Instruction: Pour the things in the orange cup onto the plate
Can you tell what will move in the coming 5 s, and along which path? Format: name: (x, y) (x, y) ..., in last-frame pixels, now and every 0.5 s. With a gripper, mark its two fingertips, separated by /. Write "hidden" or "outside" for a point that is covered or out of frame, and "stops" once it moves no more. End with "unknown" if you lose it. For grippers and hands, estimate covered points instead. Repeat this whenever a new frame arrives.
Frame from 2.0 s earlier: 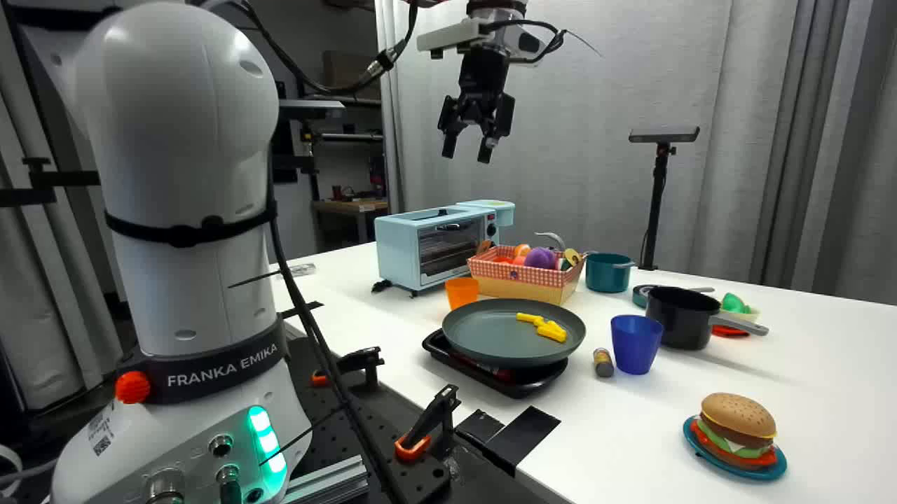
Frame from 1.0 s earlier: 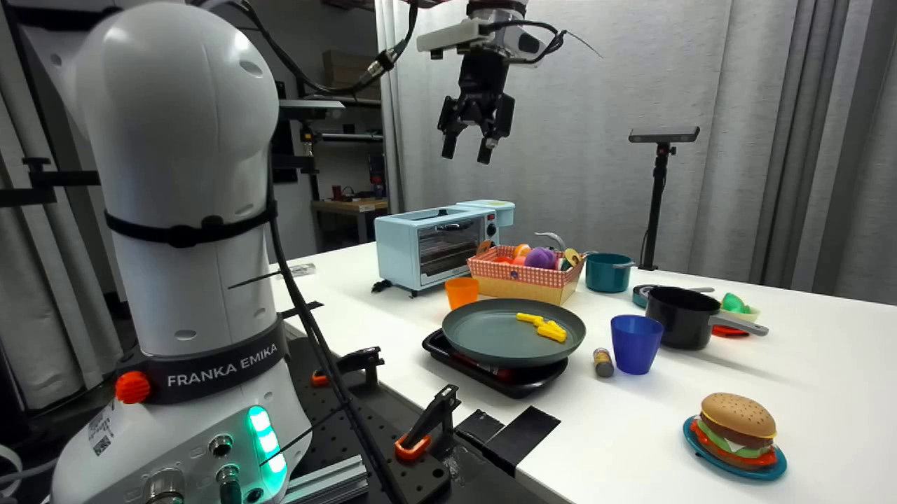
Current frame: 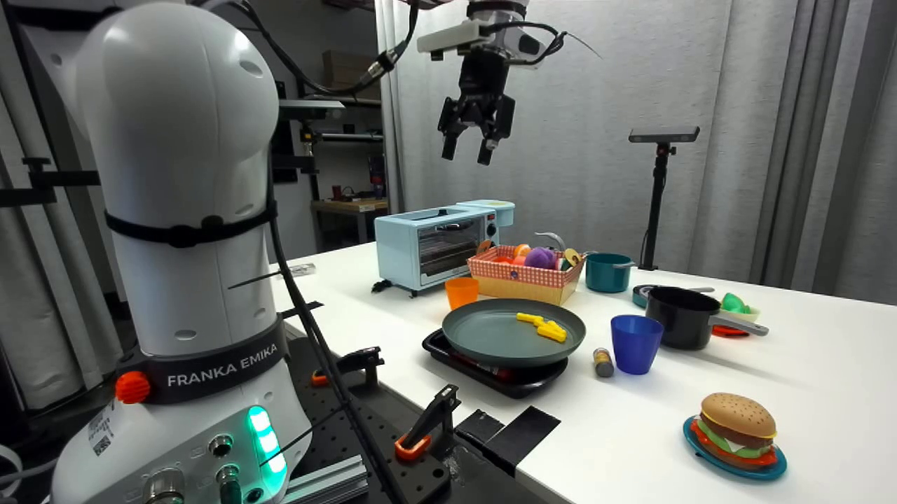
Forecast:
gripper: (484, 164)/(451, 160) (488, 176)/(454, 173) (498, 199)/(462, 197) (500, 219)/(462, 216) (497, 232)/(459, 228) (491, 243)/(452, 240) (486, 251)/(447, 249) (478, 259)/(438, 256) (473, 266)/(434, 262) stops

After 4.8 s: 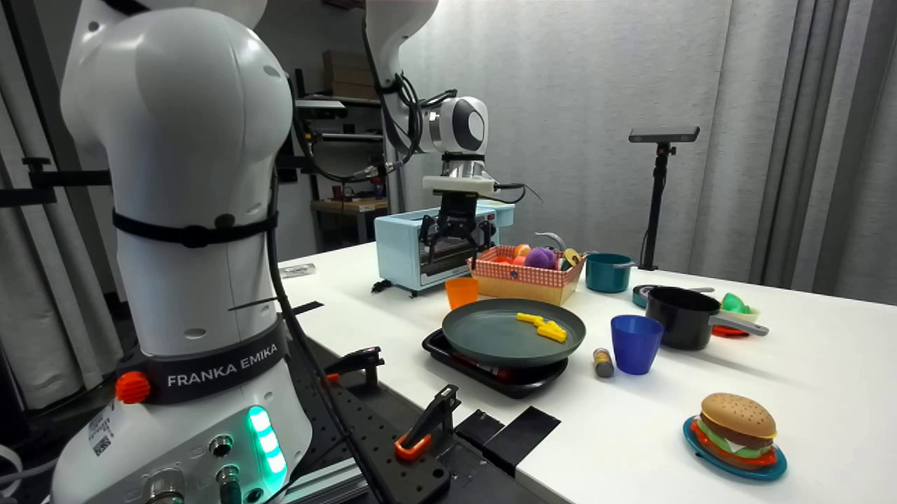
orange plastic cup: (462, 294) (462, 294) (462, 294) (462, 294) (462, 294) (462, 294) (462, 294) (460, 294) (456, 294) (454, 286) (457, 264)
gripper: (473, 269)/(433, 265) (466, 273)/(428, 269) (461, 280)/(424, 275) (460, 287)/(423, 282) (461, 288)/(424, 283) (461, 288)/(424, 283) (458, 290)/(426, 286) (447, 293)/(436, 291) (445, 284)/(443, 284) (442, 276)/(440, 276) (443, 254)/(442, 254)

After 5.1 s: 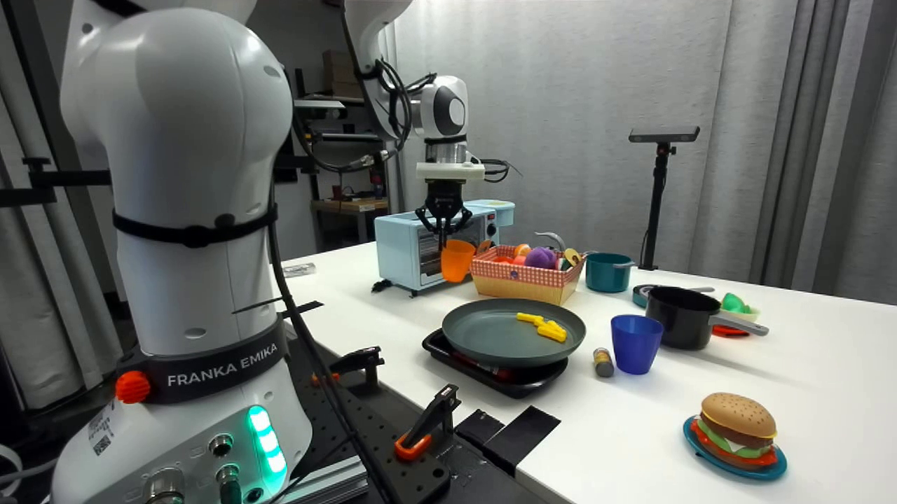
orange plastic cup: (457, 260) (467, 252) (478, 244) (486, 237) (486, 230) (481, 218) (476, 209) (477, 205) (472, 207) (456, 223) (441, 239)
gripper: (444, 251)/(442, 251) (456, 235)/(455, 235) (468, 230)/(466, 230) (471, 232)/(469, 232) (470, 226)/(469, 226) (465, 217)/(463, 217) (458, 205)/(456, 205) (460, 205)/(458, 205) (461, 197)/(459, 197) (456, 200)/(455, 200) (418, 238)/(417, 237)

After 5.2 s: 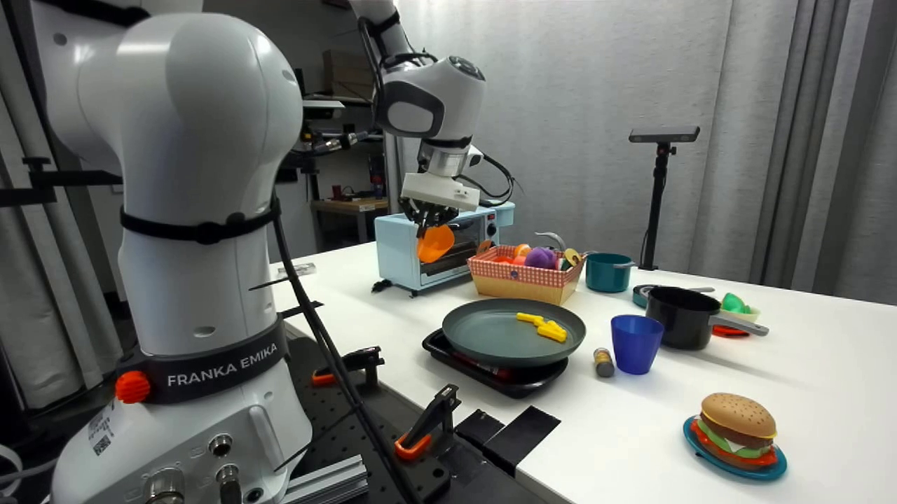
orange plastic cup: (435, 245) (445, 216) (454, 199) (447, 185) (431, 174) (418, 173) (422, 173) (439, 173) (448, 158) (447, 141) (445, 130)
gripper: (421, 237)/(420, 236) (433, 206)/(432, 205) (447, 188)/(446, 187) (440, 174)/(438, 173) (429, 162)/(428, 161) (414, 153)/(413, 152) (424, 174)/(422, 173) (440, 169)/(439, 168) (448, 152)/(447, 151) (446, 137)/(445, 136) (444, 126)/(443, 125)

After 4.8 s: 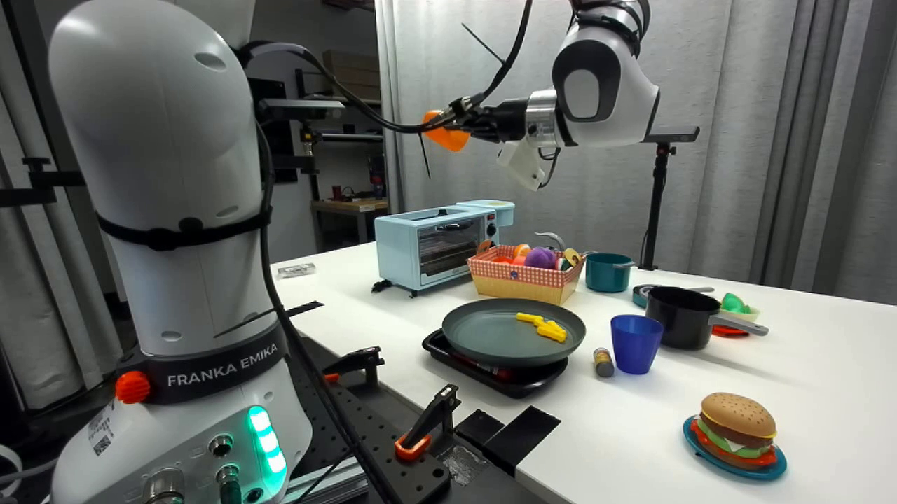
orange plastic cup: (446, 132) (444, 128) (449, 135) (468, 172) (446, 195) (438, 214) (456, 229) (470, 246) (477, 261) (475, 272) (474, 280)
gripper: (445, 128)/(444, 127) (443, 126)/(442, 125) (446, 131)/(445, 130) (470, 171)/(469, 170) (445, 195)/(444, 194) (425, 205)/(424, 204) (449, 217)/(447, 216) (462, 235)/(460, 235) (466, 247)/(465, 247) (464, 261)/(462, 260) (462, 269)/(461, 269)

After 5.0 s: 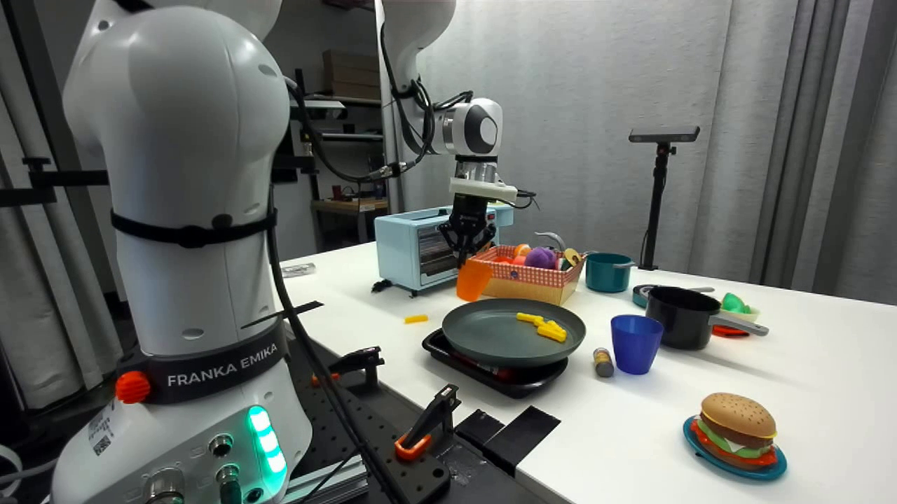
gripper: (462, 269)/(461, 269) (457, 279)/(455, 279) (455, 283)/(453, 282) (467, 284)/(465, 283) (474, 284)/(463, 283) (483, 280)/(453, 278) (479, 264)/(443, 262) (475, 241)/(437, 240) (469, 226)/(429, 225) (471, 219)/(431, 217) (452, 212)/(412, 212)

